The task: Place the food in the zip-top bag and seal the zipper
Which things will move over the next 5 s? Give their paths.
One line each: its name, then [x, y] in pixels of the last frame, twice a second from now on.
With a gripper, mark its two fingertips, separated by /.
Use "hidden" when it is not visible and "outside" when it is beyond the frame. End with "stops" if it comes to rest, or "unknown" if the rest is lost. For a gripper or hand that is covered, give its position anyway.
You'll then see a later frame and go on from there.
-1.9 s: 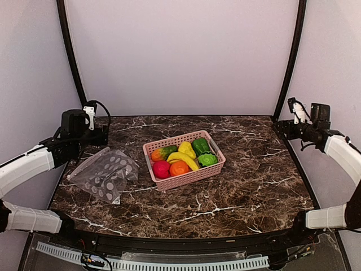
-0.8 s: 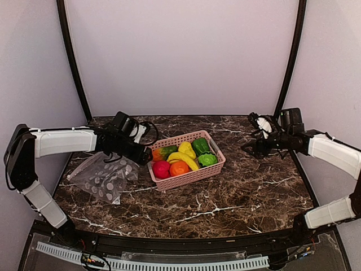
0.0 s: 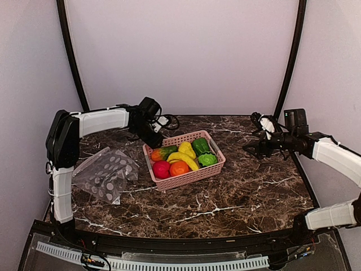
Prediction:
pink plastic basket: [184, 160] [192, 159] [215, 164] [227, 163] stops
clear dotted zip-top bag: [104, 174] [104, 174] [104, 174] [104, 174] [104, 174] [104, 174] [110, 177] [126, 179] [139, 179] [138, 173] [143, 169]
yellow banana bunch: [184, 159] [195, 156] [218, 164] [228, 162] stops
green-orange mango: [164, 152] [170, 156] [198, 171] [213, 175] [216, 174] stops
yellow pear: [187, 150] [190, 147] [205, 157] [212, 158] stops
green bell pepper: [201, 146] [202, 141] [212, 146] [215, 145] [215, 145] [215, 145] [215, 145] [215, 145] hidden hidden [215, 145]
small striped watermelon: [208, 160] [217, 152] [231, 150] [234, 146] [234, 145] [234, 145] [234, 145] [234, 145] hidden hidden [234, 145]
round orange: [179, 169] [196, 167] [227, 171] [240, 167] stops
red apple: [161, 169] [179, 172] [218, 181] [238, 180] stops
robot's left gripper: [155, 141]/[161, 147] [163, 150]/[164, 151] [187, 171]/[188, 171] [203, 175]/[210, 171] [165, 145]/[184, 143] [94, 159]/[118, 160] [91, 176]/[106, 172] [138, 177]/[152, 173] [100, 154]/[119, 150] [95, 182]/[111, 178] [95, 175]/[112, 171]
robot's right gripper: [243, 148]/[252, 134] [243, 149]/[252, 135] [247, 145]/[260, 133] [250, 142]/[263, 131] [250, 142]/[263, 130] [247, 144]/[258, 133] [240, 150]/[248, 138] [207, 176]/[208, 161] [183, 184]/[184, 177] [172, 145]/[178, 139] [189, 134]/[194, 127]

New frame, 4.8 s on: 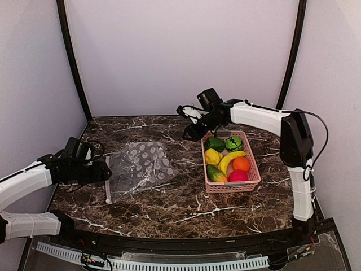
clear dotted zip-top bag: [138, 170] [150, 168] [160, 167] [166, 167] [166, 167] [166, 167] [166, 166] [165, 161] [165, 145] [174, 132] [170, 137]
robot's left gripper: [95, 177]/[111, 173] [101, 183]/[117, 177] [138, 188]/[151, 184] [120, 167]/[133, 173] [134, 173]/[138, 185] [146, 179]/[145, 191] [150, 179]/[149, 189] [156, 173]/[155, 179] [144, 151]/[144, 151] [148, 127]/[148, 128] [162, 137]/[163, 137]
robot's right gripper: [183, 138]/[189, 132] [198, 149]/[201, 141] [196, 183]/[197, 175] [213, 168]/[215, 160] [234, 158]/[238, 152] [243, 146]/[247, 140] [242, 146]/[246, 140] [243, 146]/[247, 140] [236, 135]/[239, 130] [200, 135]/[201, 128] [169, 138]/[172, 132]

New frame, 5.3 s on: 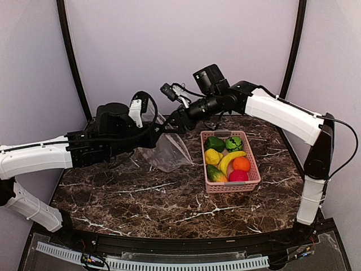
clear dotted zip-top bag: [164, 145] [160, 152] [155, 147] [150, 141] [150, 141] [155, 133] [155, 130] [164, 125] [164, 131] [158, 137] [157, 130]
robot's left gripper: [164, 128]/[165, 128] [166, 132]/[167, 132] [143, 132]/[161, 130] [144, 124]/[162, 118] [141, 124]/[155, 117] [140, 126]/[152, 120] [147, 128]/[154, 124] [137, 120]/[138, 119] [135, 127]/[147, 123] [150, 124]/[165, 117] [150, 128]/[162, 121]
robot's right gripper: [162, 130]/[168, 124] [171, 126]/[176, 122] [168, 125]/[168, 125] [161, 123]/[161, 123] [157, 124]/[157, 124] [159, 119]/[159, 119] [157, 120]/[157, 120] [176, 109]/[177, 109] [167, 114]/[168, 114] [167, 116]/[167, 116] [161, 116]/[161, 116]

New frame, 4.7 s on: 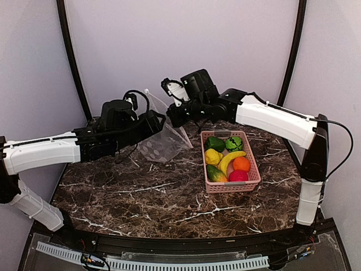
clear dotted zip-top bag: [161, 131] [153, 129] [148, 136] [144, 141] [145, 142] [147, 143] stops
yellow banana bunch: [229, 160] [229, 160] [229, 160] [229, 160] [229, 160] [229, 160] [228, 160] [227, 159] [223, 144] [201, 132] [180, 137]
green-orange mango: [216, 174] [216, 174] [216, 174] [216, 174] [216, 174] [216, 174] [216, 174] [212, 171] [209, 168] stops
green bell pepper: [215, 145] [215, 145] [215, 145] [215, 145] [215, 145] [215, 145] [215, 145] [218, 143] [222, 142] stops
red apple: [239, 178] [239, 178] [239, 178] [239, 178] [239, 178] [239, 178] [239, 178] [235, 178] [231, 178] stops
robot's left gripper: [150, 125]/[164, 117] [151, 128]/[158, 124] [140, 123]/[141, 122] [143, 131]/[144, 130] [149, 134]/[150, 134] [152, 132]/[154, 132] [154, 134]/[155, 134] [154, 135]/[156, 135] [155, 136]/[156, 136] [158, 136]/[159, 135] [159, 132]/[160, 132]
robot's right gripper: [168, 114]/[168, 114] [157, 115]/[158, 115] [175, 114]/[175, 113] [161, 125]/[165, 120] [209, 140]/[213, 134] [229, 152]/[230, 145] [231, 162]/[230, 151] [228, 162]/[227, 153] [229, 144]/[229, 138] [202, 121]/[203, 116] [180, 139]/[181, 138]

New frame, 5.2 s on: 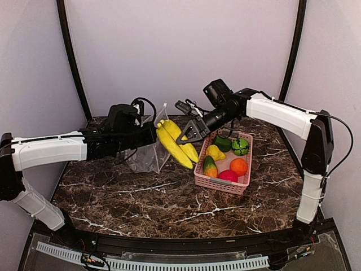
clear dotted zip-top bag: [148, 144] [150, 144] [158, 154] [159, 151] [143, 132] [143, 136] [142, 139] [142, 142] [142, 143] [143, 143] [145, 142]
yellow banana bunch: [177, 143] [179, 152] [183, 150] [172, 155] [143, 152] [142, 157] [141, 159] [142, 161] stops
green-orange mango: [210, 168] [210, 168] [210, 168] [210, 168] [210, 168] [210, 168] [210, 168] [209, 168] [211, 165] [204, 139] [182, 114]
robot's left gripper: [158, 131]/[158, 131] [159, 130]/[159, 130] [175, 143]/[175, 143] [169, 144]/[169, 144] [148, 116]/[148, 116] [145, 124]/[145, 124] [143, 127]/[143, 127] [144, 132]/[144, 132] [144, 134]/[144, 134] [146, 134]/[147, 133] [150, 130]/[151, 130]
robot's right gripper: [178, 143]/[179, 143] [181, 151]/[186, 152] [182, 149]/[187, 149] [179, 143]/[189, 145] [206, 112]/[211, 110] [216, 137]/[220, 133] [211, 158]/[217, 156] [206, 167]/[214, 166] [205, 169]/[212, 168] [204, 132]/[209, 129] [178, 109]/[179, 107]

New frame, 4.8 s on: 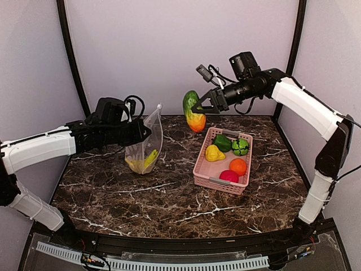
green-orange mango: [194, 111] [156, 120] [155, 121] [155, 135] [152, 150] [146, 161] [145, 162] [147, 163] stops
yellow pear: [214, 153] [214, 153] [214, 153] [214, 153] [214, 153] [214, 153] [214, 153] [214, 153] [214, 153] [214, 154] [212, 139]
robot's left gripper: [150, 132]/[150, 132] [152, 126]/[152, 126] [148, 122]/[148, 122] [144, 121]/[145, 120] [144, 121]/[144, 121] [141, 120]/[141, 120] [143, 125]/[143, 125] [150, 131]/[150, 131] [151, 131]/[151, 131] stops
robot's right gripper: [192, 111]/[194, 108] [156, 118]/[157, 117] [152, 120]/[156, 118] [154, 126]/[160, 124] [150, 120]/[160, 114] [181, 95]/[190, 89] [215, 131]/[219, 125] [216, 153]/[221, 145] [213, 157]/[219, 148] [211, 158]/[216, 151] [212, 149]/[217, 142]

